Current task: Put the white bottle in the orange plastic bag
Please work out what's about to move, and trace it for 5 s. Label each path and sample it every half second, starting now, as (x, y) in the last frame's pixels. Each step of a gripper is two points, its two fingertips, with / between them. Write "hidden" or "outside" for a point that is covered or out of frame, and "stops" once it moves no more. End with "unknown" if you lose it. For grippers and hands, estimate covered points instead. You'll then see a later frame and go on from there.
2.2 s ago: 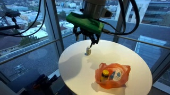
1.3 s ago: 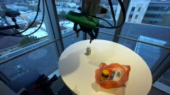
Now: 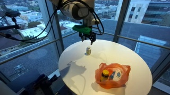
white bottle: (88, 51) (88, 51) (88, 51) (88, 51) (88, 51) (88, 51) (89, 50) (92, 48) (96, 47) (100, 46) (106, 46)
gripper: (91, 45)/(83, 42) (93, 46)/(85, 44) (93, 46)/(85, 44) (91, 47)/(84, 44) (91, 47)/(84, 45) (91, 48)/(85, 45) (91, 49)/(86, 47) (91, 47)/(87, 46) (95, 45)/(92, 44) (102, 43)/(98, 42) (108, 43)/(104, 41)

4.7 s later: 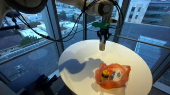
white bottle: (102, 46) (109, 47) (116, 50) (116, 57) (115, 63) (114, 68) (112, 68) (110, 67) (109, 66) (109, 66) (109, 67)
gripper: (104, 43)/(101, 42) (112, 44)/(108, 42) (119, 47)/(115, 45) (119, 54)/(115, 51) (118, 60)/(114, 57) (118, 66)/(113, 62) (116, 67)/(111, 63) (113, 64)/(109, 61) (112, 63)/(108, 60) (111, 64)/(108, 61) (110, 65)/(107, 62)

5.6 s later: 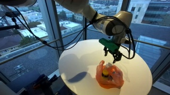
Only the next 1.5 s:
gripper: (113, 63)/(106, 56) (111, 57)/(103, 51) (109, 50)/(100, 45) (104, 44)/(94, 39)

